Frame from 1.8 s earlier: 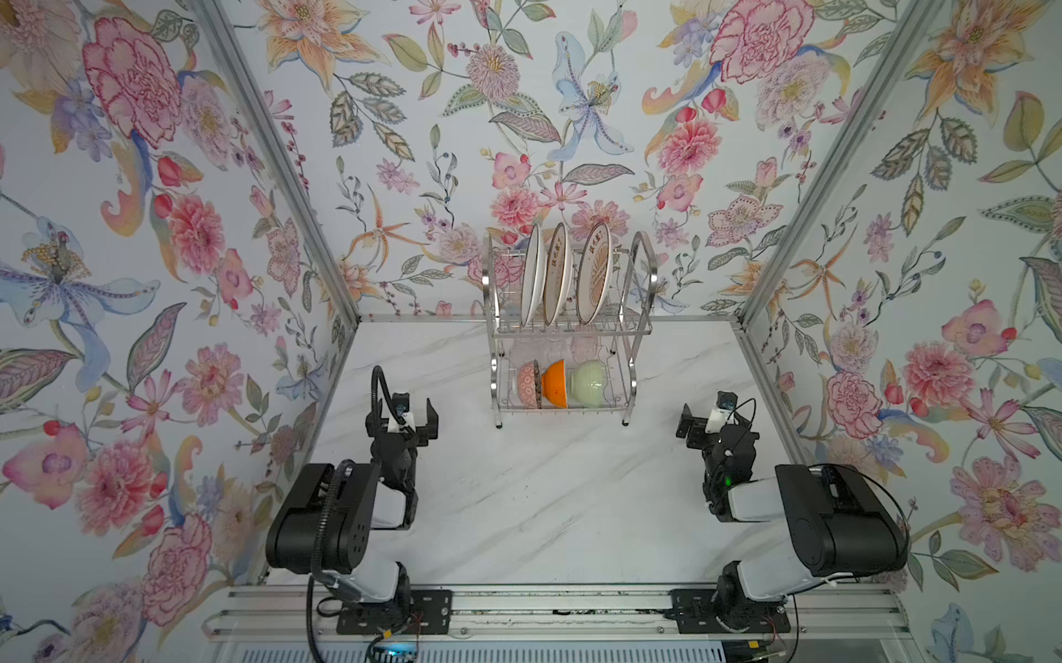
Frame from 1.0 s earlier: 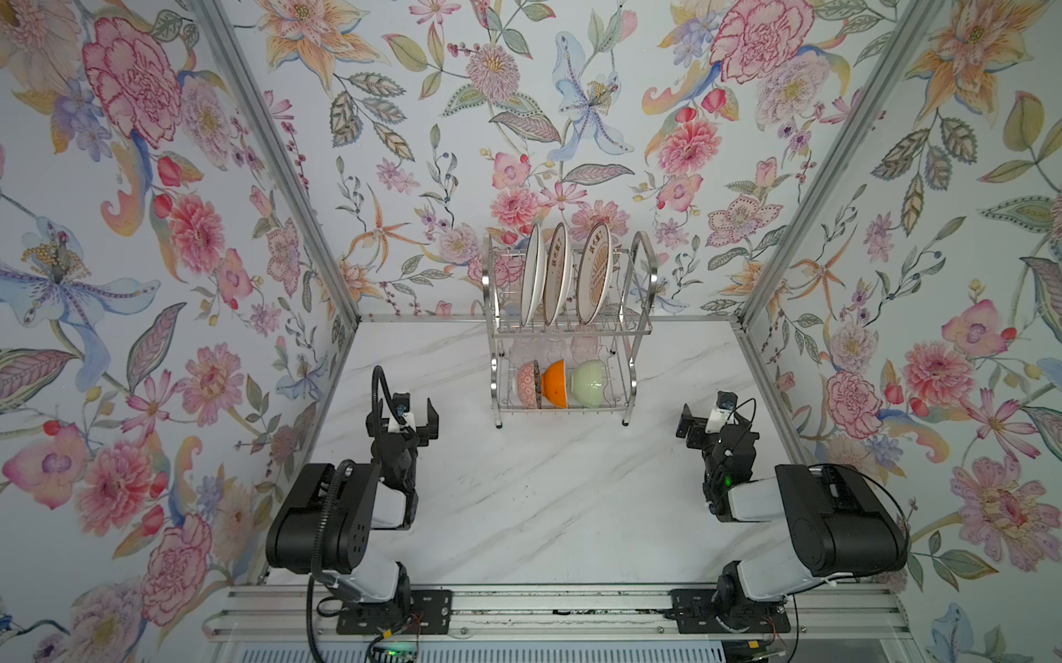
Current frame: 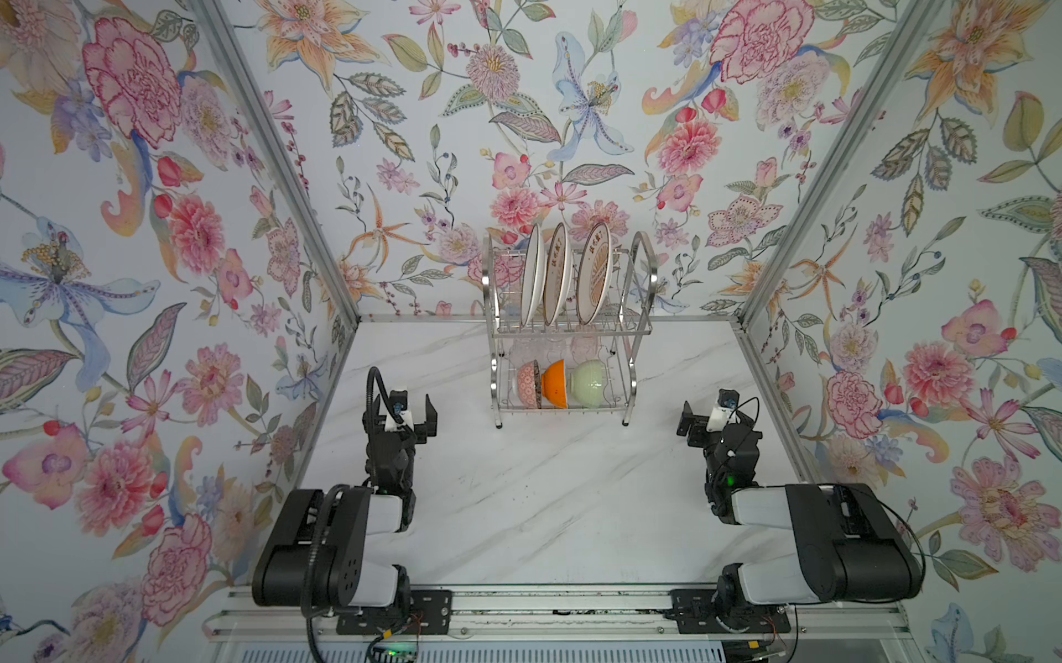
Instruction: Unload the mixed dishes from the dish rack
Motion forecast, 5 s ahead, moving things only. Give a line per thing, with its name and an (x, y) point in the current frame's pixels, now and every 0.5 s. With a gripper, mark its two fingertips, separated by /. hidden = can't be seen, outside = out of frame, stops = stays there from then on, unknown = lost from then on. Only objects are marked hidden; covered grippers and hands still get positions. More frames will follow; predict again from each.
robot's left gripper: (382, 397)/(427, 397) (392, 360)/(441, 372) (458, 377)/(496, 406) (484, 393)/(518, 424) (487, 392)/(521, 423) (492, 396)/(525, 427) stops
robot's right gripper: (687, 404)/(730, 409) (676, 387)/(716, 381) (612, 420)/(634, 403) (595, 406)/(611, 396) (588, 395)/(601, 386) (582, 396)/(591, 389) (579, 392)/(585, 386) stops

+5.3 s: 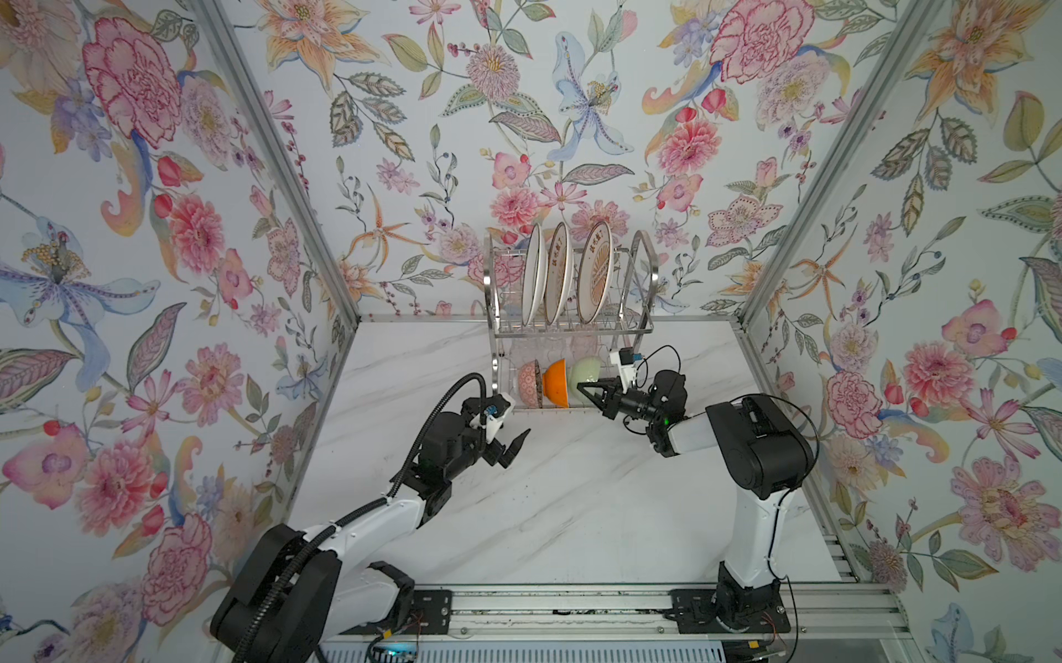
light green bowl: (587, 378) (590, 371) (593, 364) (598, 362) (604, 372) (602, 397) (570, 423) (534, 446) (511, 455) (505, 464) (503, 467)
robot's left gripper: (497, 400)/(529, 430) (496, 399)/(529, 430) (496, 399)/(529, 429) (495, 394)/(528, 424) (481, 382)/(519, 412) (415, 375)/(464, 387) (393, 364)/(439, 364) (389, 374)/(433, 369) (385, 381)/(429, 374) stops
robot's right gripper: (579, 385)/(580, 383) (579, 382)/(580, 381) (583, 367)/(584, 366) (588, 368)/(589, 366) (592, 382)/(593, 380) (592, 414)/(594, 412) (557, 458)/(558, 454) (529, 484)/(529, 480) (513, 490)/(512, 486) stops

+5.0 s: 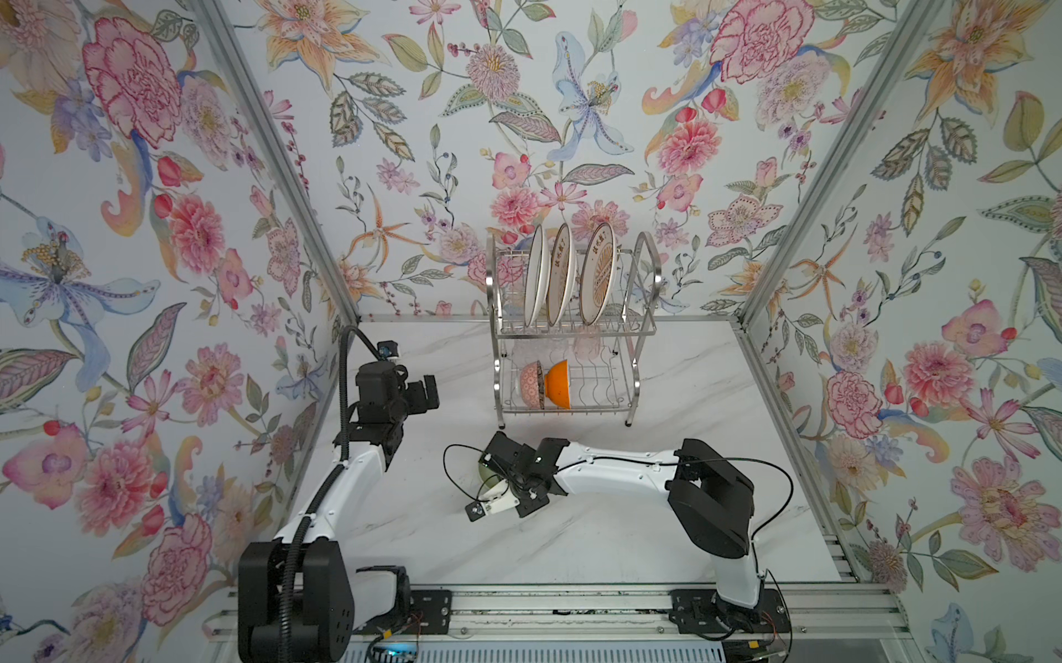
robot's left gripper: (388, 384)/(431, 379) (390, 384)/(433, 379) (393, 386)/(435, 381) (397, 371)/(440, 370) (407, 361)/(452, 376) (439, 376)/(479, 399) (460, 384)/(496, 410) stops
robot's right gripper: (513, 494)/(512, 491) (517, 497)/(513, 489) (515, 505)/(503, 478) (511, 483)/(508, 447) (546, 421)/(562, 394) (568, 395)/(586, 383) (556, 393)/(570, 385) (551, 390)/(560, 385) stops

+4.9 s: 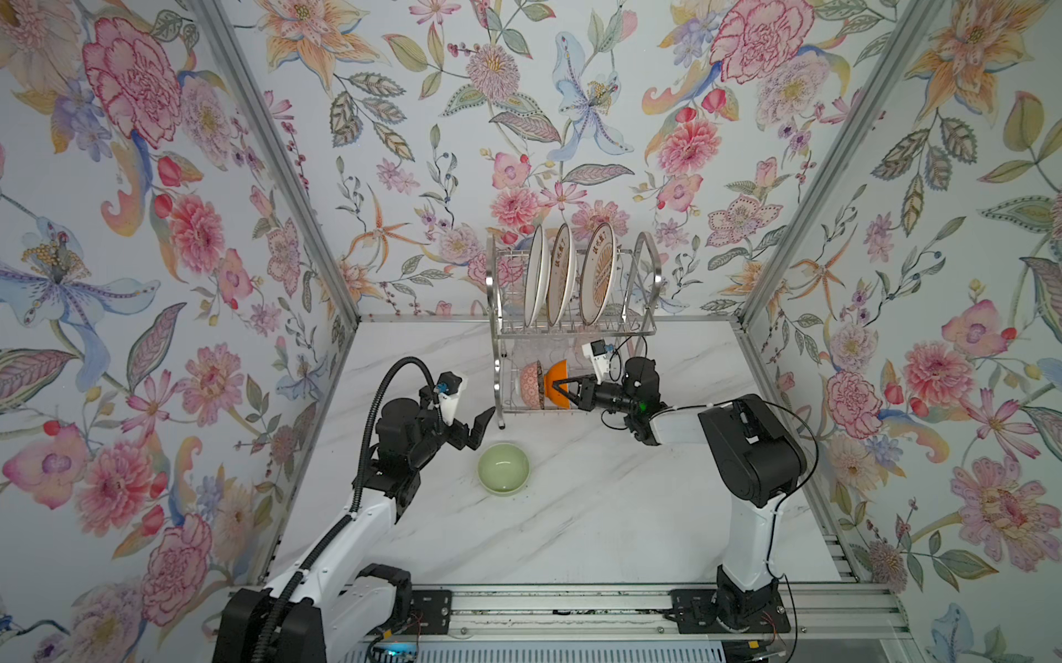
orange bowl with white inside: (558, 385) (558, 383) (561, 376) (567, 365) (575, 369) (579, 377) (566, 391) (538, 412) (517, 436) (508, 450) (504, 458)
robot's left gripper: (457, 386)/(494, 409) (454, 384)/(492, 407) (451, 383)/(490, 404) (451, 382)/(490, 403) (447, 368)/(488, 388) (439, 355)/(482, 371) (414, 356)/(459, 364) (391, 365)/(436, 367) (385, 374)/(429, 374) stops
robot's right gripper: (554, 383)/(555, 383) (554, 381)/(555, 381) (557, 374)/(558, 374) (564, 363)/(565, 362) (571, 369)/(572, 369) (576, 385)/(577, 383) (563, 415)/(564, 412) (528, 450)/(528, 447) (507, 472)/(506, 468) (505, 484)/(504, 480) (507, 487)/(507, 484)

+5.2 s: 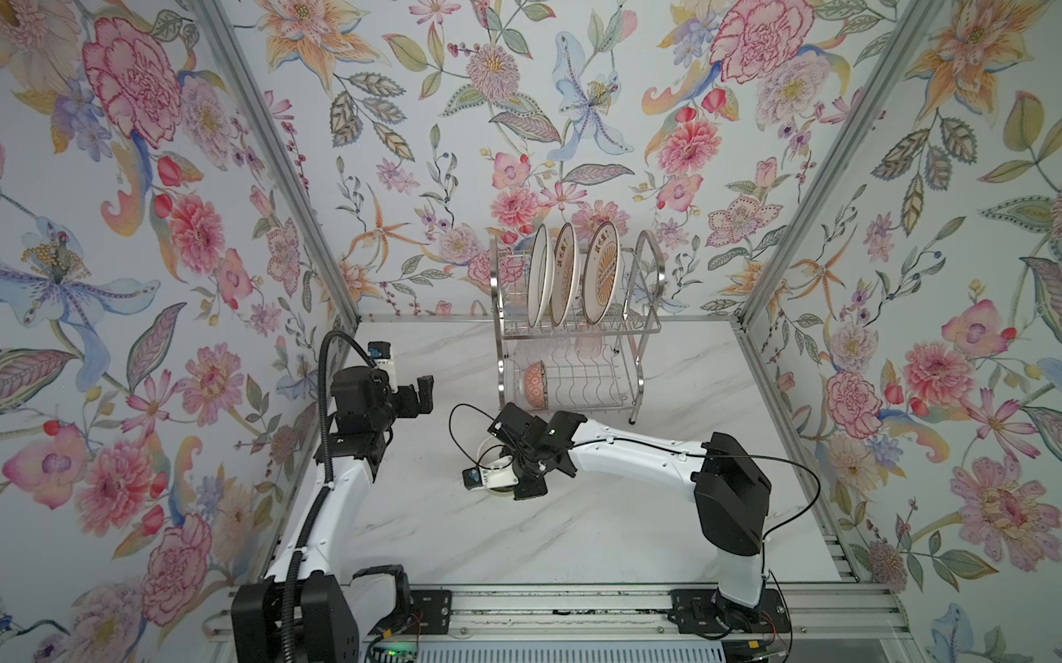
robot's left gripper: (388, 379)/(431, 379) (391, 381)/(433, 381) (392, 383)/(434, 383) (392, 371)/(435, 373) (408, 355)/(451, 373) (436, 372)/(474, 399) (464, 389)/(498, 420) (471, 397)/(504, 427) stops
robot's right gripper: (507, 488)/(506, 484) (507, 491)/(505, 484) (506, 492)/(503, 479) (500, 475)/(500, 449) (518, 440)/(528, 416) (560, 401)/(576, 390) (552, 398)/(566, 391) (540, 391)/(552, 384) (530, 383)/(540, 378) (525, 385)/(532, 382) (525, 389)/(529, 387)

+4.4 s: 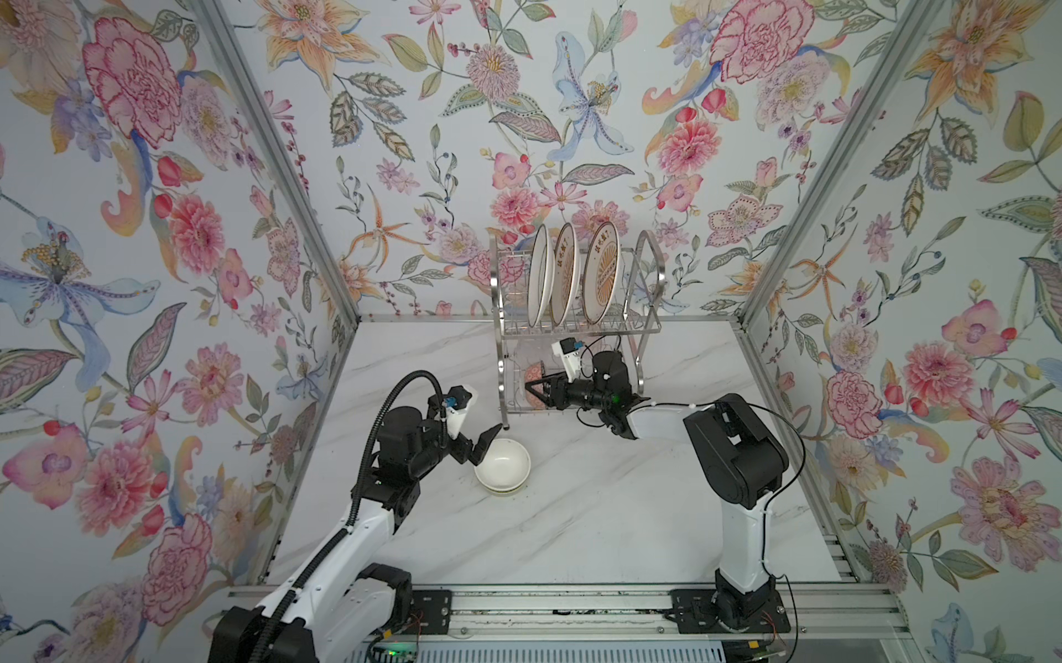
pink patterned bowl: (536, 385) (535, 384) (535, 383) (535, 382) (536, 377) (538, 375) (541, 375) (536, 390) (525, 414) (513, 439) (507, 449)
robot's left gripper: (467, 397)/(501, 426) (468, 397)/(501, 426) (468, 397)/(501, 426) (466, 396)/(500, 424) (466, 393)/(500, 422) (464, 390)/(499, 419) (462, 388)/(498, 417) (454, 381)/(493, 407) (430, 363)/(473, 379) (412, 369)/(455, 377) (404, 372)/(447, 377)
robot's right gripper: (526, 385)/(533, 382) (525, 389)/(529, 387) (525, 384)/(526, 384) (524, 379)/(526, 378) (525, 374)/(526, 374) (527, 375)/(528, 374) (532, 378)/(533, 377) (540, 397)/(541, 395) (525, 440)/(526, 436) (511, 470)/(511, 467) (502, 483)/(501, 479)

